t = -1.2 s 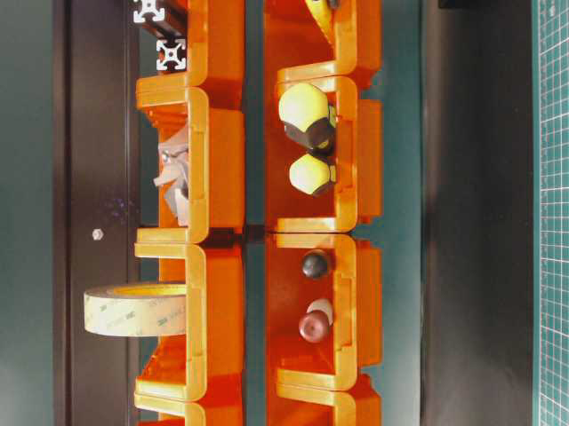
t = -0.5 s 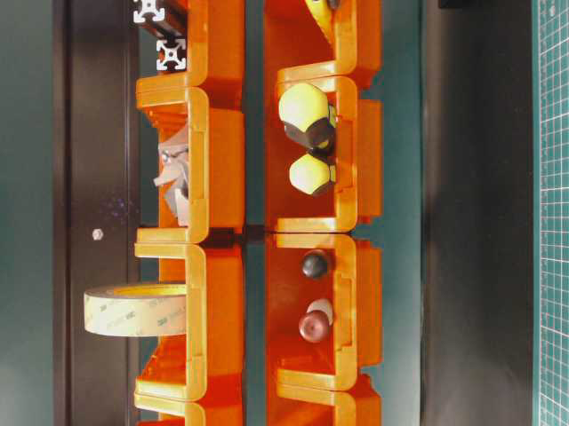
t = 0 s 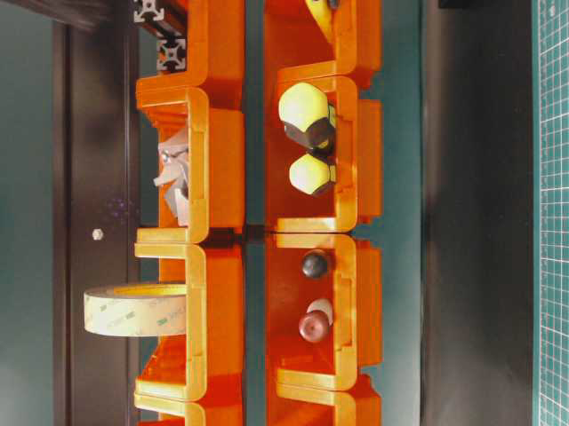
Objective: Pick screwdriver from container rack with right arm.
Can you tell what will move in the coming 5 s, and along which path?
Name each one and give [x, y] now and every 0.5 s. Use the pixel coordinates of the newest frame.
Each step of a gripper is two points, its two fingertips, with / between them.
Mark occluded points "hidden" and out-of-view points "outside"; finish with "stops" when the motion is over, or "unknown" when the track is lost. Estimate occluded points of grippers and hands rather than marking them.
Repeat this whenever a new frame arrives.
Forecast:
large yellow and black screwdriver: [312, 124] [312, 124] [312, 124] [312, 124] [312, 124] [313, 126] [304, 126] [284, 92] [255, 44] [185, 2] [261, 13]
black two-finger gripper: [98, 28]/[120, 4] [148, 48]/[169, 36] [154, 47]/[192, 43] [205, 82]/[309, 65] [265, 133]/[355, 120] [289, 137]/[348, 126] [287, 136]/[331, 129] [265, 98]/[309, 93] [248, 51]/[291, 32] outside outside

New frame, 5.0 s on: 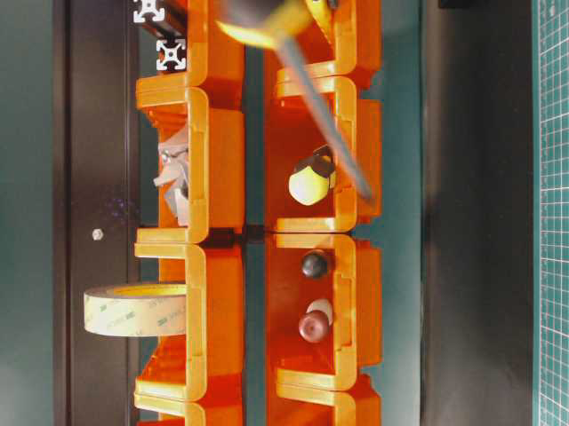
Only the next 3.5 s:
large yellow and black screwdriver: [262, 13] [502, 140] [532, 198] [555, 209] hidden hidden hidden hidden
black two-finger gripper: outside [466, 164]/[565, 124] [493, 211]/[567, 174] [520, 223]/[567, 186] [529, 184]/[546, 145] [537, 141]/[521, 102] [318, 112]/[342, 72] outside

